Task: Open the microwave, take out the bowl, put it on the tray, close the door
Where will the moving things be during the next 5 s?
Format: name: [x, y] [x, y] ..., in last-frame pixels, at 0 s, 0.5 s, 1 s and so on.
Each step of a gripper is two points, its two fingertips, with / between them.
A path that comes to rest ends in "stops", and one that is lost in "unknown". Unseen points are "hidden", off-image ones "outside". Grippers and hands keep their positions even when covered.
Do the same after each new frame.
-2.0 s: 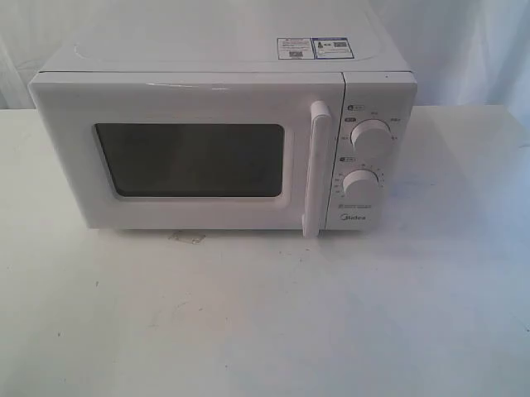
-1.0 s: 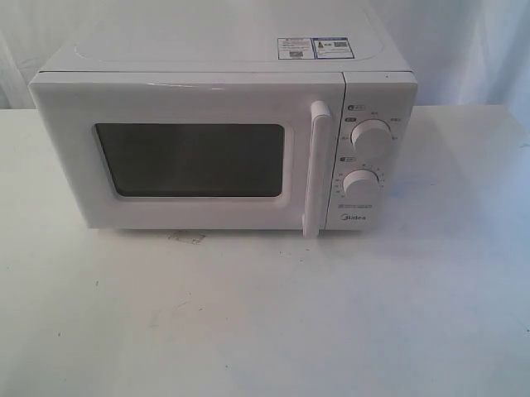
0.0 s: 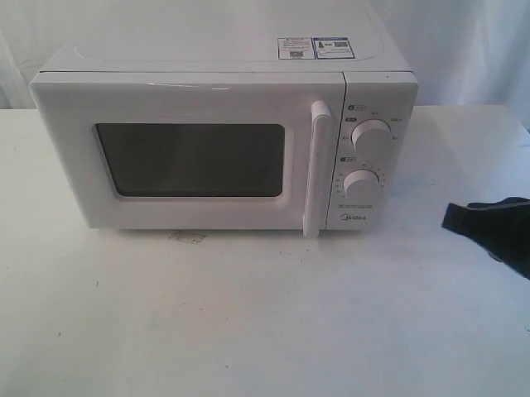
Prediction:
robot's right gripper: [473, 214]/[473, 214] [379, 237]/[379, 237] [329, 294]/[329, 294] [293, 293]/[293, 292] [298, 228]/[298, 228] [285, 200]/[285, 200] [327, 152]/[327, 151] [308, 174]/[330, 145] [301, 176]/[320, 148] [302, 190]/[319, 159] [299, 150]/[320, 116]

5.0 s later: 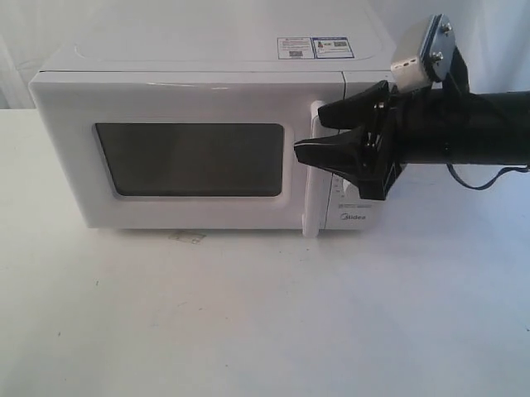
robot's right gripper: [299, 150]/[320, 116] [315, 163]/[341, 131] [316, 159]/[343, 134] [293, 154]/[319, 130] [278, 164]/[300, 140] [276, 164]/[298, 139] [273, 162]/[295, 138] [273, 159]/[295, 137] [271, 162]/[295, 144] [271, 159]/[295, 145] [276, 158]/[298, 145]

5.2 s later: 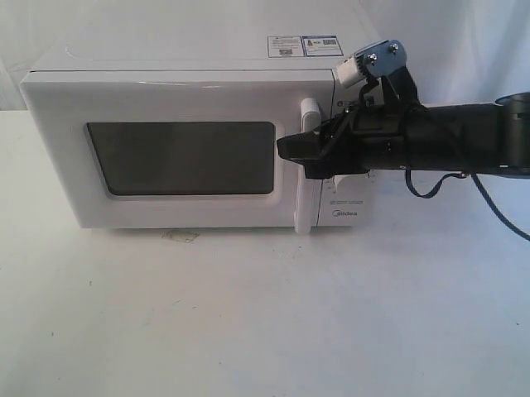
white microwave door: [182, 150] [182, 150] [181, 150] [180, 153] [179, 159] [180, 171] [181, 180] [181, 182] [174, 196] [140, 221] [97, 240]
robot's right gripper: [275, 158]/[297, 145] [274, 162]/[301, 146] [284, 150]/[298, 146] [276, 159]/[286, 152] [276, 166]/[285, 158] [257, 207]/[272, 184] [289, 222]/[313, 193] [378, 156]/[378, 156] [296, 186]/[296, 186] [250, 237]/[250, 237] [190, 304]/[190, 303]

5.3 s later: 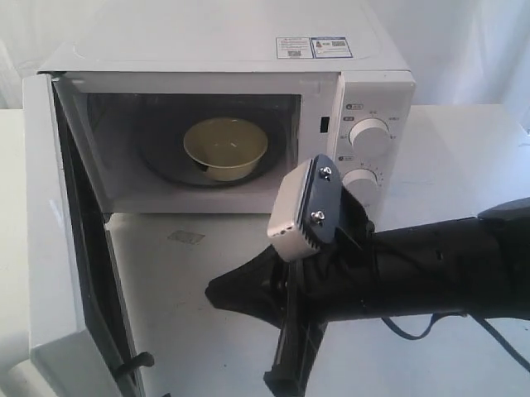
cream bowl: [225, 148] [225, 148] [225, 148] [225, 148] [227, 148] [228, 148] [228, 142] [216, 139] [218, 152] [226, 189] [323, 233]
robot's right gripper: [207, 298]/[207, 298] [215, 237]/[229, 210] [205, 201]/[214, 161] [215, 194]/[222, 156] [213, 190]/[219, 153] [216, 191]/[223, 155] [217, 183]/[219, 169] [200, 181]/[201, 178] [194, 198]/[195, 194] [201, 242]/[203, 237] [304, 295]/[305, 290]

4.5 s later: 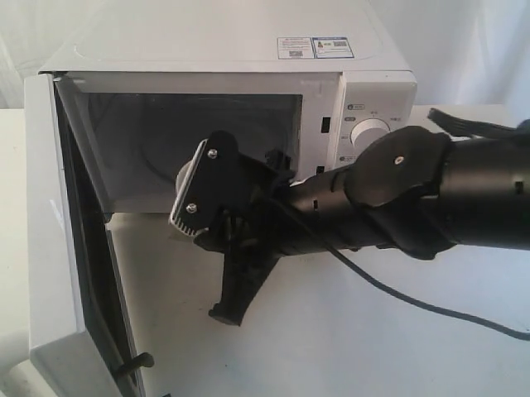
cream bowl: [226, 189] [323, 233] [402, 247] [435, 227] [429, 244] [431, 237] [430, 241] stops
robot's right gripper: [201, 242]/[203, 237] [304, 295]/[305, 290] [370, 278]/[372, 274] [395, 252]/[398, 249] [392, 266]/[395, 263] [393, 258]/[396, 255] [390, 262]/[394, 257] [380, 267]/[399, 245] [391, 268]/[410, 246] [394, 246]/[418, 226] [368, 209]/[397, 205]

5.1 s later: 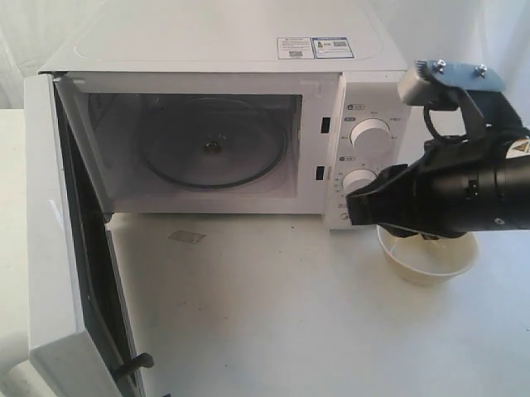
white microwave door: [70, 251] [70, 251] [70, 251] [70, 251] [70, 251] [70, 251] [70, 251] [74, 250] [97, 242] [147, 219] [179, 194]
robot's left gripper: outside outside outside outside outside outside outside outside outside [13, 183]/[16, 183] [88, 153]/[91, 154]
robot's right gripper: [349, 204]/[372, 200] [313, 242]/[313, 242] [331, 306]/[331, 306] [342, 353]/[342, 353] [345, 353]/[345, 353] [345, 357]/[345, 357] [342, 362]/[342, 362] [342, 362]/[342, 362] [342, 362]/[342, 362] [338, 366]/[338, 366] [340, 358]/[340, 357]

